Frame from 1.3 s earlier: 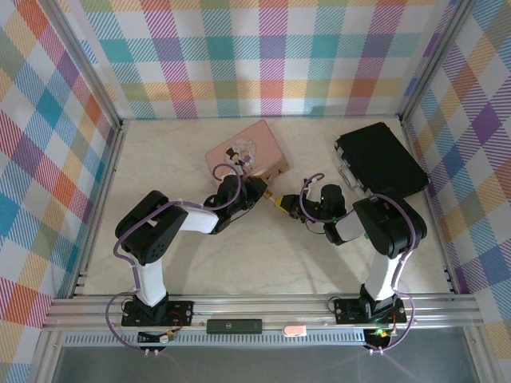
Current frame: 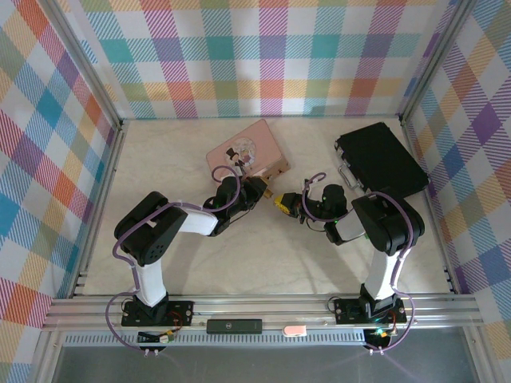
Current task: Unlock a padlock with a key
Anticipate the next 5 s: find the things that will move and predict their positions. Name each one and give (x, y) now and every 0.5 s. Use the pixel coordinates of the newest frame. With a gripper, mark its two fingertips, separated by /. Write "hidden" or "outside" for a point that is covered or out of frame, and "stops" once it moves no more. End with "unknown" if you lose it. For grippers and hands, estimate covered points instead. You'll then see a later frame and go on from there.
brass padlock: (265, 191) (265, 190) (265, 190) (265, 189) (266, 186) (267, 185) (266, 184) (267, 182) (267, 181) (266, 185) (262, 193)
small silver key: (273, 199) (273, 198) (273, 197) (273, 196) (275, 194) (276, 192) (276, 190) (276, 188) (277, 187) (275, 192) (268, 202)
robot's right gripper: (275, 198)/(275, 198) (276, 198)/(276, 198) (275, 196)/(275, 196) (274, 191)/(274, 192) (283, 188)/(286, 194) (277, 187)/(279, 191) (276, 183)/(276, 185) (277, 183)/(277, 183) (277, 183)/(277, 183) (275, 186)/(275, 191) (281, 186)/(286, 195)

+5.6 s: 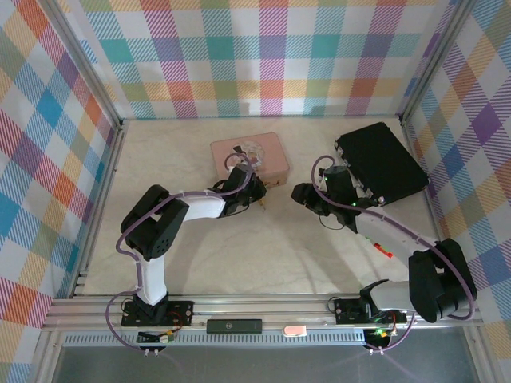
small silver key: (263, 209) (255, 212) hidden hidden hidden hidden hidden hidden hidden (257, 200) (258, 200)
robot's left gripper: (262, 184)/(263, 184) (249, 193)/(261, 189) (207, 189)/(222, 180) (201, 201)/(215, 190) (198, 203)/(211, 192) (197, 206)/(211, 195) (196, 206)/(210, 195) (192, 205)/(206, 194) (183, 203)/(196, 193) (179, 206)/(193, 195) (178, 205)/(194, 193)
robot's right gripper: (294, 191)/(305, 197) (290, 196)/(303, 197) (253, 202)/(267, 199) (255, 205)/(264, 203) (253, 203)/(265, 201) (252, 202)/(261, 201) (255, 204)/(260, 203) (257, 204)/(259, 205) (257, 197)/(258, 198) (258, 192)/(260, 194) (268, 194)/(276, 200)

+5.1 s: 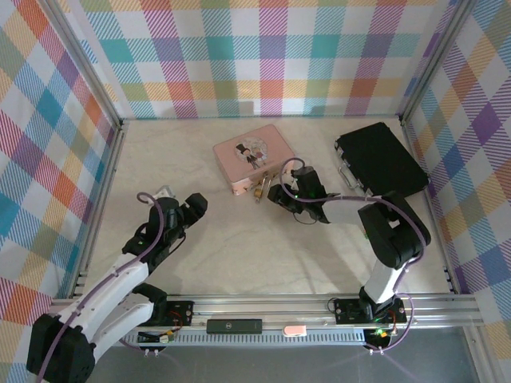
pink illustrated tin case: (254, 159) (254, 159) (254, 159) (254, 159) (254, 159) (254, 158) (255, 158) (255, 155) (252, 148) stops
brass padlock: (259, 190) (259, 190) hidden hidden hidden hidden hidden hidden (267, 180) stops
small silver key: (258, 200) (258, 200) hidden hidden hidden hidden hidden hidden hidden (275, 183) (275, 183)
robot's left gripper: (182, 205)/(198, 194) (207, 201)/(221, 193) (211, 199)/(225, 190) (211, 199)/(225, 190) (206, 198)/(221, 190) (213, 194)/(228, 186) (234, 191)/(248, 182) (238, 180)/(252, 169) (224, 166)/(241, 158) (240, 174)/(253, 170) (254, 173)/(264, 169)
robot's right gripper: (270, 192)/(279, 197) (258, 190)/(269, 192) (258, 195)/(265, 196) (252, 190)/(264, 192) (258, 193)/(269, 192) (281, 190)/(295, 189) (261, 197)/(282, 195) (274, 194)/(295, 190) (276, 175)/(297, 173) (284, 159)/(302, 163) (286, 165)/(302, 169)

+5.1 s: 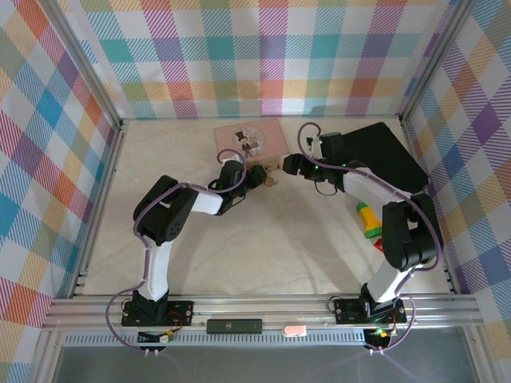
brass padlock: (267, 180) (267, 179) (267, 179) (266, 178) (266, 177) (267, 176) (267, 174) (267, 174) (260, 168) (254, 168) (255, 178)
small silver key: (275, 183) (275, 182) (275, 182) (274, 182) (274, 181) (275, 179) (276, 178) (275, 178) (268, 172) (261, 172) (262, 182)
robot's left gripper: (255, 171)/(264, 167) (260, 167)/(265, 164) (261, 167)/(265, 165) (260, 174)/(263, 172) (263, 171)/(263, 171) (262, 172)/(262, 172) (262, 168)/(265, 166) (263, 167)/(263, 167) (253, 163)/(253, 163) (245, 165)/(245, 165) (246, 168)/(246, 168)
robot's right gripper: (286, 163)/(302, 167) (289, 161)/(305, 165) (290, 160)/(306, 165) (290, 159)/(305, 164) (291, 159)/(306, 164) (283, 142)/(298, 147) (280, 147)/(294, 152) (281, 146)/(293, 152) (281, 146)/(290, 152) (281, 145)/(290, 151) (287, 141)/(303, 147)

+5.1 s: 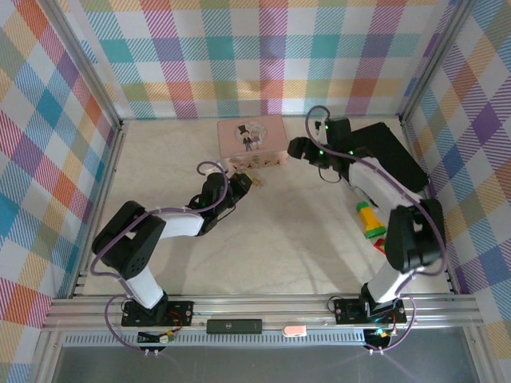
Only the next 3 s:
brass padlock: (255, 180) (268, 207) (273, 215) stops
small silver key: (262, 184) (274, 215) (278, 225) stops
robot's left gripper: (249, 173)/(249, 173) (270, 207)/(270, 207) (262, 207)/(276, 205) (208, 172)/(233, 168) (133, 201)/(161, 190) (147, 197)/(174, 191) (150, 192)/(178, 186)
robot's right gripper: (292, 147)/(309, 152) (313, 185)/(336, 189) (321, 193)/(346, 194) (333, 185)/(359, 183) (344, 182)/(369, 183) stops

